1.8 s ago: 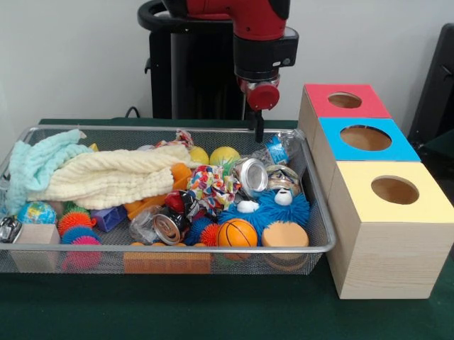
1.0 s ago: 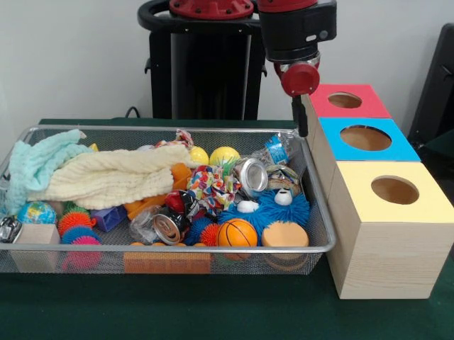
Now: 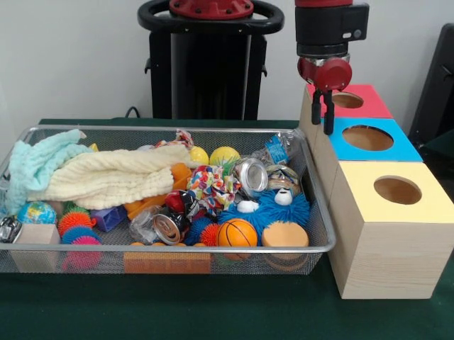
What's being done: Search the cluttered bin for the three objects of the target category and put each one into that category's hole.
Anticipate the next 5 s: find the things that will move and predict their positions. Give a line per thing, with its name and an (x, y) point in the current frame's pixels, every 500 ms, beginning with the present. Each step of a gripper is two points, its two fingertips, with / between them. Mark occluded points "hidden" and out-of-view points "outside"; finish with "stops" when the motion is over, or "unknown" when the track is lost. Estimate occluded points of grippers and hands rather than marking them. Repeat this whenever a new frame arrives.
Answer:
gripper: (325, 128)/(316, 120) (312, 129)/(303, 122) (268, 123)/(260, 115) (276, 122)/(266, 114) (295, 121)/(283, 113) (279, 123)/(269, 115) (257, 131)/(251, 123) (262, 133)/(256, 125) (286, 132)/(277, 124) (305, 136)/(293, 129) (299, 143)/(288, 136)

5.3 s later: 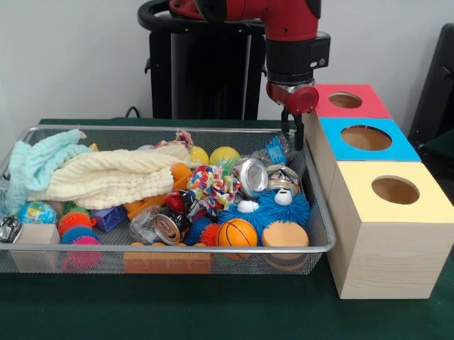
clear plastic bottle with blue label: (275, 150) (272, 151) (269, 151) (238, 143) (184, 127) (160, 119) (170, 129) (192, 147) stops
gripper: (296, 144)/(285, 136) (287, 143)/(281, 138) (287, 144)/(281, 139) (272, 134)/(267, 129) (165, 112)/(167, 107) (159, 104)/(160, 98) (172, 107)/(171, 100) (180, 108)/(178, 100) (233, 131)/(221, 123) (306, 144)/(287, 139) (301, 143)/(283, 139)

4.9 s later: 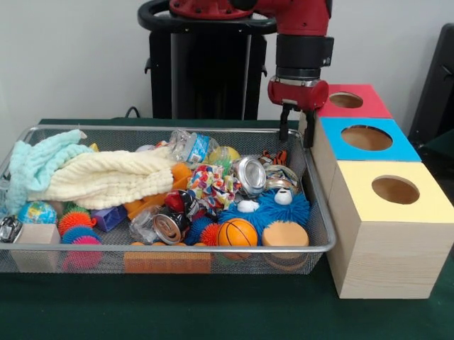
orange and black striped plush toy: (273, 161) (273, 161) (273, 161) (273, 161) (273, 161) (273, 161) (273, 162) (274, 163) (273, 162) (267, 158) (263, 157)
gripper: (301, 143)/(283, 139) (288, 142)/(271, 138) (246, 137)/(233, 132) (238, 137)/(226, 131) (258, 139)/(245, 135) (270, 151)/(255, 147) (277, 158)/(261, 155) (283, 164)/(266, 161) (279, 166)/(262, 163) (256, 164)/(251, 163) (248, 164)/(248, 164)

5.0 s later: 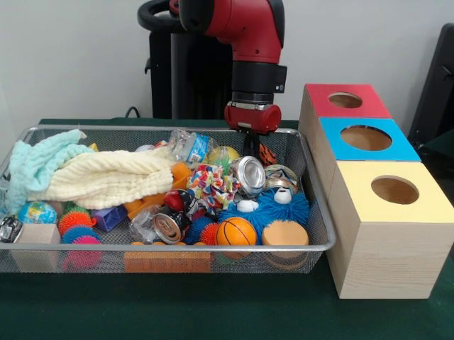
orange and black striped plush toy: (263, 157) (263, 157) (265, 157) (269, 159) (273, 162) (273, 162) (273, 162) (273, 162) (272, 163) (270, 165) (268, 163)
gripper: (247, 164)/(247, 164) (248, 164)/(248, 164) (248, 160)/(248, 160) (254, 136)/(254, 136) (265, 103)/(265, 103) (286, 120)/(286, 120) (295, 139)/(279, 135) (286, 149)/(271, 144) (281, 154)/(267, 149) (272, 169)/(256, 163) (262, 165)/(254, 163)

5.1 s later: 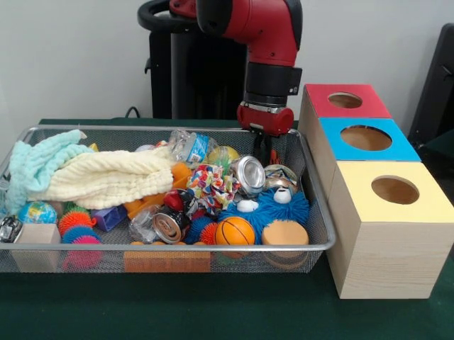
orange and black striped plush toy: (268, 162) (263, 161) (256, 159) (248, 152) (242, 136) (236, 114) (267, 156) (274, 164) stops
gripper: (260, 165)/(252, 163) (250, 164)/(250, 164) (242, 164)/(242, 164) (236, 159)/(236, 159) (233, 131)/(233, 131) (225, 104)/(225, 104) (250, 99)/(250, 99) (340, 87)/(340, 87) (362, 97)/(362, 97) (357, 97)/(357, 97) (326, 101)/(326, 101)

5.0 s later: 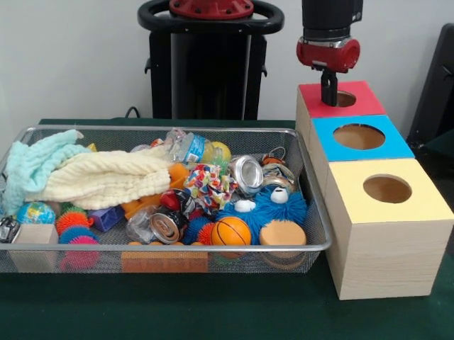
gripper: (325, 102)/(325, 102) (329, 39)/(329, 39) (336, 5)/(336, 5) (302, 68)/(302, 68) (271, 86)/(271, 86) (259, 96)/(259, 96) (254, 114)/(254, 114) (244, 134)/(244, 134) (244, 143)/(241, 140) (253, 147)/(241, 136) (254, 153)/(242, 142)

